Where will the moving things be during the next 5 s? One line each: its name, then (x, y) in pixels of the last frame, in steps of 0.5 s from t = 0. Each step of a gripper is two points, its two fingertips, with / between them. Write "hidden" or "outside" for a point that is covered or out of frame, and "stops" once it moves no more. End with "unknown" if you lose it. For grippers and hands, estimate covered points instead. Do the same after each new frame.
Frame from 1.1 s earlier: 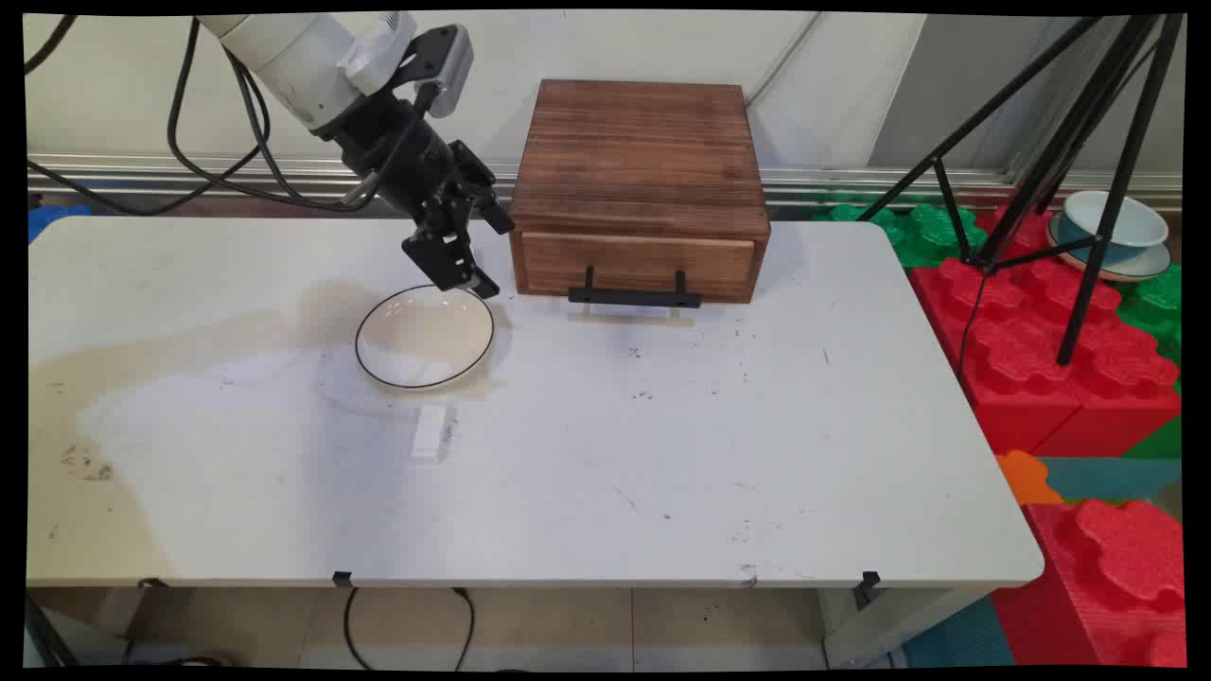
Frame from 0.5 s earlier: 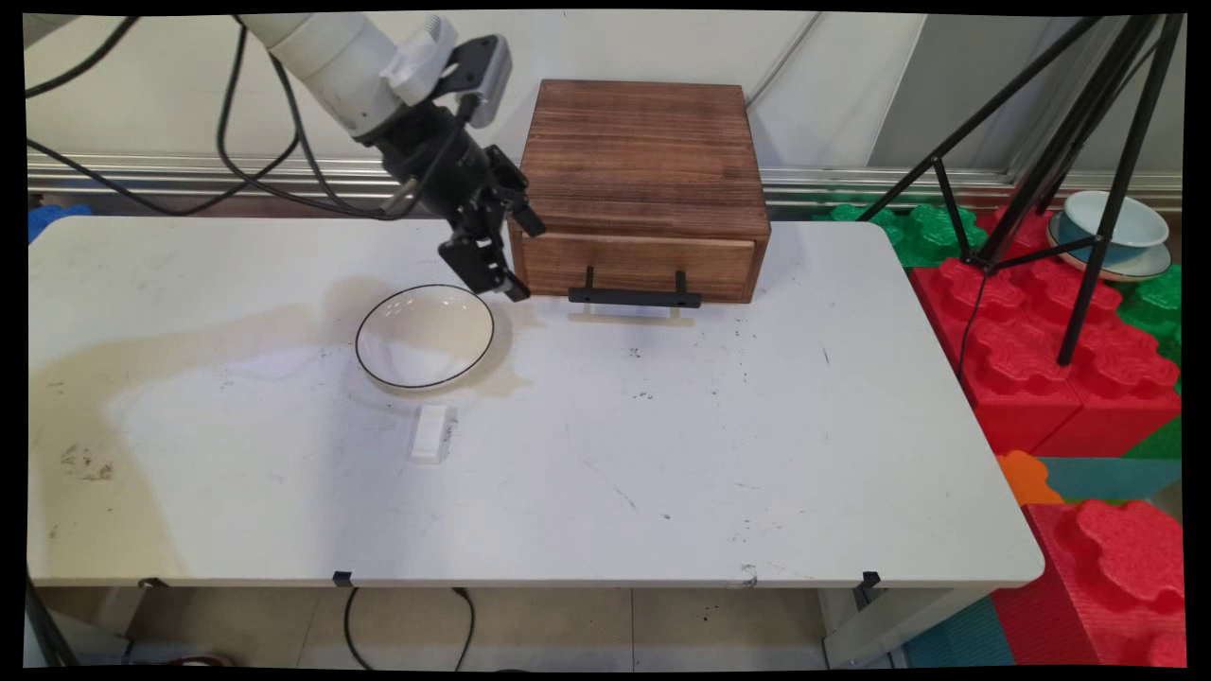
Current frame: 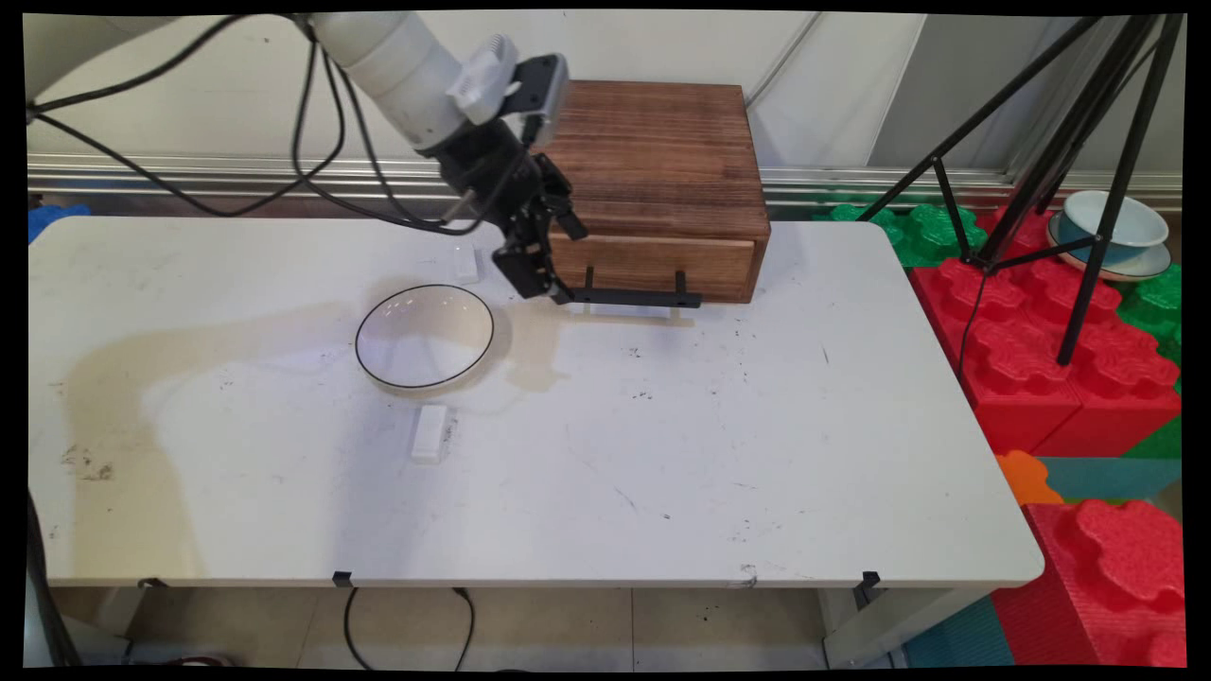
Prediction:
wooden drawer with black handle: (638, 267) (638, 267) (638, 267) (638, 267) (638, 267) (638, 267) (638, 268) (638, 271) (638, 278) (638, 286) (638, 293)
black robot gripper: (566, 301)/(581, 236) (596, 310)/(611, 246) (615, 320)/(630, 257) (618, 325)/(632, 266) (617, 334)/(632, 275) (616, 340)/(631, 284) (617, 348)/(631, 293) (621, 360)/(633, 303) (624, 375)/(634, 314) (623, 394)/(634, 330) (621, 411)/(632, 346)

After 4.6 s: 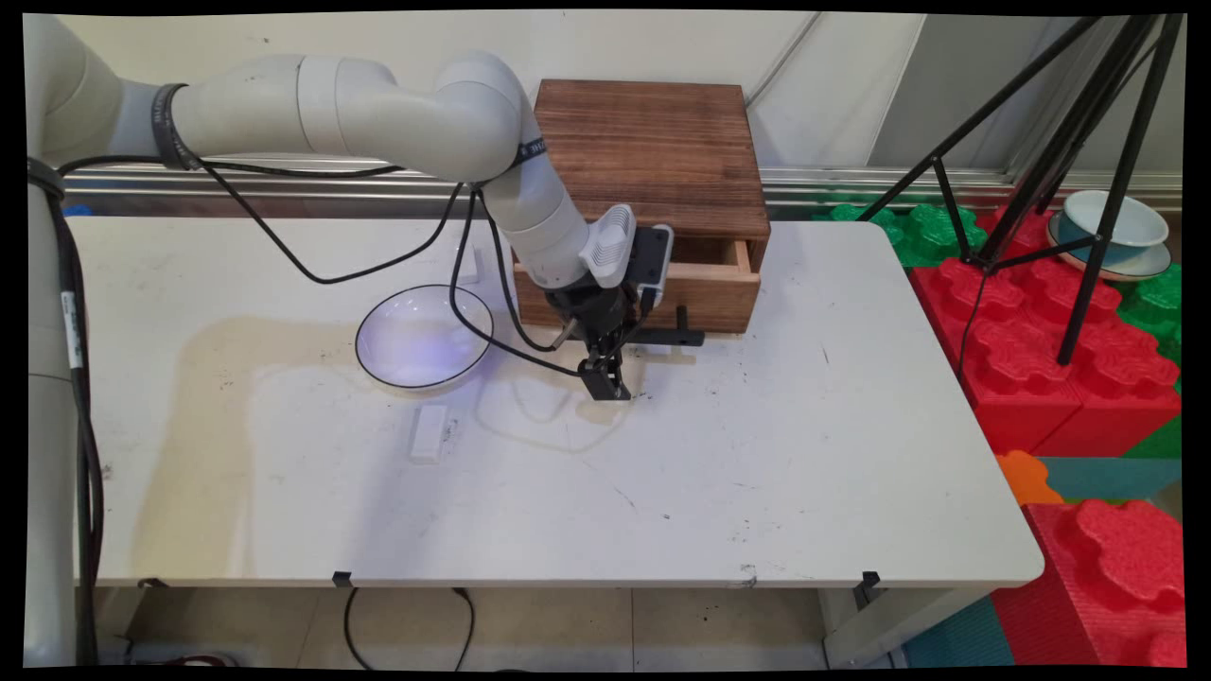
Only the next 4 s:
wooden drawer with black handle: (638, 288) (638, 295) (638, 304) (638, 313) (638, 322) (638, 331) (638, 339) (638, 349) (638, 356)
table knife: hidden hidden hidden (630, 256) (630, 269) (630, 283) (628, 296) (628, 309) (628, 318)
black robot gripper: (623, 397)/(634, 333) (621, 415)/(632, 349) (619, 436)/(631, 368) (617, 457)/(630, 387) (620, 480)/(631, 408) (623, 502)/(632, 428) (626, 524)/(634, 447) (625, 544)/(633, 466) (623, 560)/(632, 481)

